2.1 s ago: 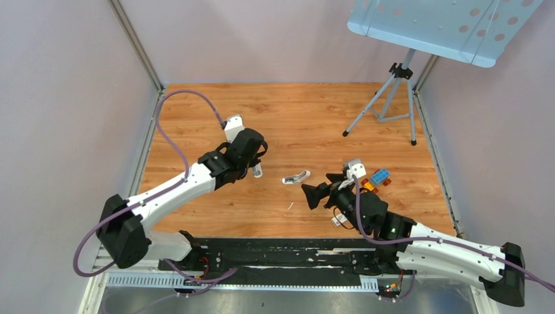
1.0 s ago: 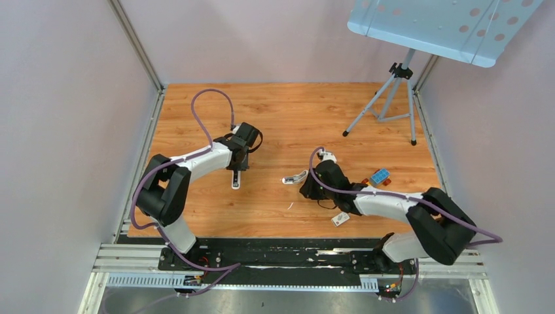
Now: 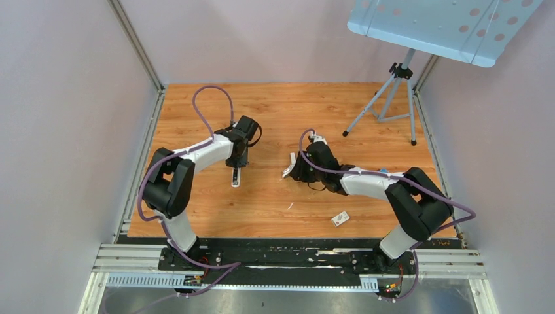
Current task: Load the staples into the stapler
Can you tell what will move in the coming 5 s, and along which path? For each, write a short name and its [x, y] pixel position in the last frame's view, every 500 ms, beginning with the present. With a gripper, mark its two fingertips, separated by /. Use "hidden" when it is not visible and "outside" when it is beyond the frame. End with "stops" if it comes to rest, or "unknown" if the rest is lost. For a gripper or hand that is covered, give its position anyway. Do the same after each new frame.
short white stapler piece: [290, 166] [291, 168] [292, 167] [291, 162] [293, 160] [295, 160] [291, 158] hidden [264, 167] [264, 168] hidden
robot's left gripper: [234, 165]/[238, 165] [233, 160]/[248, 159] [236, 153]/[250, 152] [255, 152]/[268, 154] [272, 152]/[283, 157] [283, 157]/[291, 163] [285, 163]/[290, 167] [285, 164]/[288, 166] [263, 171]/[266, 174] [262, 177]/[264, 179] [266, 183]/[270, 187]
robot's right gripper: [291, 173]/[297, 174] [287, 171]/[297, 175] [287, 169]/[296, 173] [285, 162]/[295, 165] [304, 159]/[314, 162] [314, 158]/[325, 161] [315, 159]/[326, 162] [318, 160]/[329, 163] [325, 161]/[337, 165] [342, 164]/[355, 168] [348, 164]/[361, 168]

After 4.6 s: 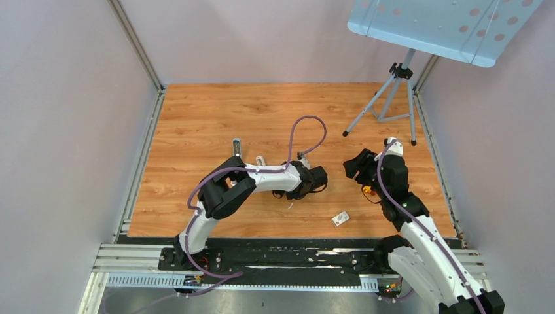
short white stapler piece: [264, 168] hidden hidden [273, 179] stops
small white staple box: [341, 219] [341, 219] [341, 219] [341, 219] [341, 219] [341, 219] [340, 218] [332, 216] [294, 212] stops
robot's left gripper: [263, 178]/[265, 181] [266, 183]/[271, 188] [271, 182]/[283, 188] [251, 170]/[260, 172] [254, 175]/[262, 177] [259, 180]/[266, 182] [250, 167]/[260, 169] [242, 181]/[255, 185] [243, 185]/[256, 189] [244, 189]/[255, 192] [263, 202]/[274, 209]
robot's right gripper: [346, 162]/[358, 167] [348, 164]/[361, 169] [347, 165]/[360, 169] [340, 181]/[352, 185] [346, 202]/[359, 212] [342, 213]/[356, 222] [337, 218]/[351, 225] [326, 212]/[338, 217] [286, 216]/[299, 212] [271, 213]/[282, 206] [293, 204]/[297, 203]

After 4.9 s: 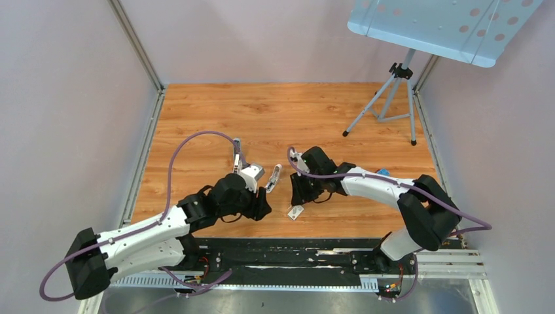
robot's left gripper: [261, 203]/[271, 209] [278, 202]/[291, 213] [290, 203]/[302, 215] [292, 207]/[300, 216] [289, 210]/[295, 219] [290, 206]/[300, 218] [292, 208]/[298, 216] [288, 208]/[294, 220] [289, 207]/[297, 218] stops
robot's right gripper: [292, 204]/[296, 202] [305, 203]/[312, 202] [311, 202]/[318, 202] [312, 204]/[318, 204] [307, 205]/[312, 206] [307, 206]/[312, 206] [307, 206]/[311, 207] [304, 206]/[306, 206] [304, 203]/[304, 203] [300, 205]/[300, 205] [298, 206]/[298, 206]

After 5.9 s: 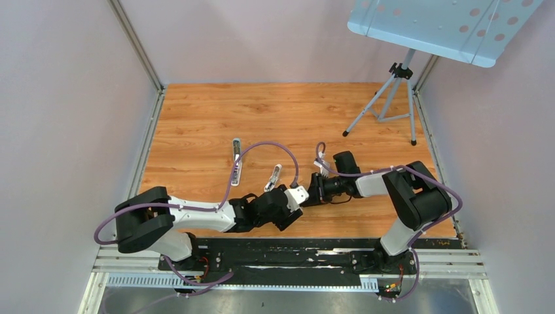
small white staple box: hidden hidden hidden hidden [303, 205] [306, 205] [312, 205] [319, 205] stops
robot's left gripper: [285, 202]/[294, 217] [282, 205]/[291, 219] [282, 207]/[290, 219] [283, 211]/[288, 219] [283, 211]/[288, 218] [283, 211]/[287, 218] [283, 211]/[288, 219] [272, 191]/[287, 204] [253, 185]/[266, 188] [247, 189]/[255, 190] [250, 182]/[256, 183]
robot's right gripper: [300, 204]/[303, 205] [299, 205]/[300, 206] [299, 205]/[299, 205] [298, 204]/[298, 204] [301, 204]/[301, 204] [309, 200]/[309, 200] [320, 199]/[320, 199] [326, 193]/[331, 193] [309, 203]/[315, 201] [295, 205]/[299, 203] [294, 201]/[299, 199]

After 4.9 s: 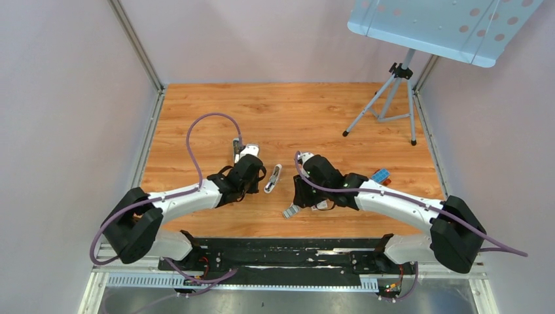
robot's left gripper: [250, 181]/[256, 182] [256, 185]/[261, 186] [263, 185]/[268, 186] [262, 187]/[268, 187] [265, 199]/[271, 200] [276, 207]/[282, 208] [278, 210]/[283, 211] [281, 211]/[285, 211] stops
robot's right gripper: [294, 202]/[299, 200] [295, 198]/[300, 196] [296, 200]/[301, 198] [296, 203]/[301, 200] [292, 208]/[297, 206] [289, 210]/[294, 208] stops

